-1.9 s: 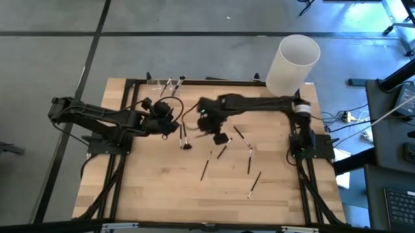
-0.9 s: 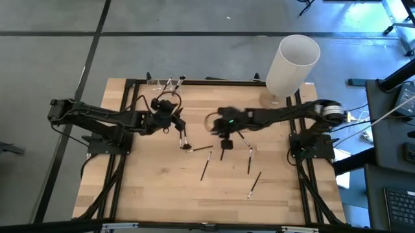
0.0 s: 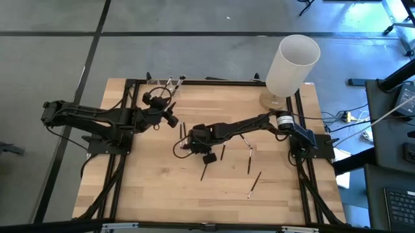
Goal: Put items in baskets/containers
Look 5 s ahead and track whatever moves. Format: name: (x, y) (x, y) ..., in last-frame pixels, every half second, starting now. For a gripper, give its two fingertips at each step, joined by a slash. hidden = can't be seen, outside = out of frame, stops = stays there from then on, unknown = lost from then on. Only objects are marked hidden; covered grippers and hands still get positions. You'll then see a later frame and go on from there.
slim brown makeup brush: hidden hidden (209, 143) (211, 142) (211, 142) (211, 142) hidden (211, 142) hidden (220, 115) (222, 111)
robot's left gripper: (171, 98)/(176, 102) (171, 98)/(176, 102) (170, 98)/(175, 102) (166, 99)/(171, 102) (176, 96)/(181, 99) (173, 89)/(178, 93) (172, 84)/(177, 87) (172, 82)/(177, 85) (173, 84)/(178, 87) (186, 91)/(189, 96) (211, 103)/(212, 109)
robot's right gripper: (199, 147)/(199, 145) (207, 151)/(207, 151) (207, 148)/(207, 148) (212, 125)/(212, 125) (214, 133)/(214, 131) (205, 144)/(204, 140) (206, 146)/(206, 144) (206, 145)/(206, 145) (199, 130)/(199, 130) (211, 112)/(212, 111) (223, 106)/(224, 105)

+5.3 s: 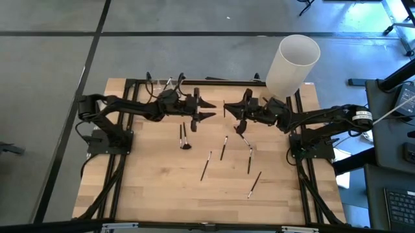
slim brown makeup brush: (224, 109) (224, 110) hidden hidden hidden hidden hidden hidden hidden (156, 85) (156, 85)
robot's left gripper: (216, 107)/(216, 113) (224, 107)/(223, 114) (226, 110)/(226, 112) (217, 100)/(217, 101) (181, 80)/(182, 81) (167, 72)/(167, 72) (158, 73)/(158, 73) (158, 77)/(160, 78) (170, 79)/(174, 82) (202, 118)/(204, 122) (211, 144)/(214, 147)
robot's right gripper: (224, 105)/(224, 104) (223, 107)/(223, 106) (223, 108)/(223, 107) (222, 117)/(223, 114) (228, 129)/(230, 123) (228, 134)/(229, 128) (229, 135)/(230, 129) (226, 133)/(227, 127) (231, 132)/(233, 126) (256, 119)/(259, 113) (260, 114)/(264, 108)

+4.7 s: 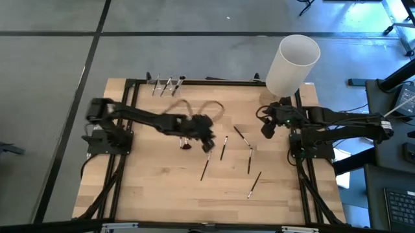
long thin black makeup brush: (206, 166) (206, 166) (206, 166) (206, 166) (206, 167) (204, 162) (201, 153) (200, 148) stops
robot's left gripper: (214, 133)/(216, 136) (214, 147)/(218, 151) (207, 154)/(212, 158) (207, 155)/(210, 158) (211, 159)/(214, 161) (209, 160)/(209, 160) (204, 134)/(205, 135) (205, 128)/(206, 129) (207, 144)/(209, 149) (203, 147)/(204, 149) (203, 146)/(204, 146)
robot's right gripper: (259, 118)/(263, 112) (264, 106)/(269, 100) (266, 95)/(271, 90) stops

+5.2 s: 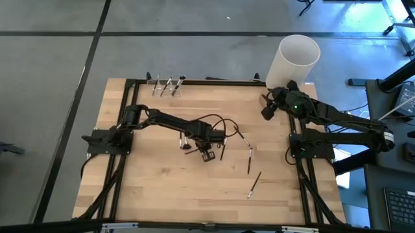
long thin black makeup brush: (198, 149) hidden hidden (155, 74) (152, 78) (152, 83) (154, 86) stops
robot's left gripper: (204, 145)/(204, 146) (207, 116)/(208, 117) (164, 79)/(165, 79) (155, 72)/(156, 72) (153, 72)/(154, 72) (152, 77)/(153, 78) (151, 76)/(155, 77) (171, 89)/(174, 93) (185, 122)/(185, 127) (189, 132)/(187, 136) (184, 135)/(181, 138)
robot's right gripper: (263, 95)/(268, 89) (263, 95)/(268, 89) (260, 98)/(264, 93) (255, 102)/(259, 96) (252, 100)/(256, 94) (250, 96)/(254, 90) (249, 95)/(254, 90) (249, 96)/(254, 90) (249, 96)/(254, 90) (251, 99)/(255, 93) (254, 106)/(258, 100)

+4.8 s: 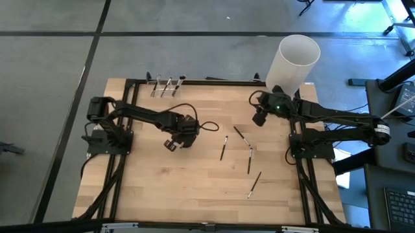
short black and silver makeup brush: (181, 136) (181, 136) hidden hidden hidden hidden (167, 78) (165, 83) (164, 87) stops
robot's left gripper: (186, 135)/(184, 138) (182, 135)/(180, 138) (182, 136)/(179, 138) (179, 139)/(178, 140) (181, 140)/(180, 141) (185, 93)/(185, 94) (170, 74)/(171, 75) (167, 80)/(168, 81) (166, 79)/(170, 81) (197, 94)/(200, 98) (219, 126)/(222, 129)
robot's right gripper: (253, 104)/(257, 98) (255, 107)/(259, 101) (256, 108)/(261, 102) (257, 108)/(261, 102) (258, 109)/(263, 104) (257, 108)/(262, 103) (258, 108)/(262, 103) (258, 109)/(263, 104) (259, 108)/(263, 103) (256, 105)/(260, 100) (267, 103)/(272, 99)

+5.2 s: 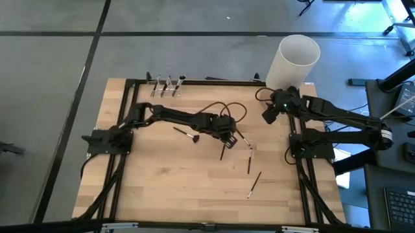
small black eyeshadow brush: (224, 148) (224, 148) (220, 146) (215, 136) (209, 124) hidden hidden hidden (165, 84) stops
robot's left gripper: (225, 133)/(228, 136) (226, 138)/(229, 140) (223, 141)/(224, 142) (220, 138)/(220, 139) (206, 98)/(207, 98) (175, 73)/(175, 73) (172, 71)/(172, 71) (178, 75)/(180, 76) (225, 103)/(225, 107) (249, 130)/(248, 134) (245, 135)/(243, 138)
robot's right gripper: (266, 103)/(271, 98) (270, 108)/(274, 102) (269, 106)/(274, 101) (269, 107)/(274, 102) (270, 107)/(274, 102) (270, 107)/(275, 103) (270, 107)/(275, 103) (270, 108)/(275, 103) (264, 107)/(269, 102) (273, 105)/(278, 99) (279, 106)/(284, 101)

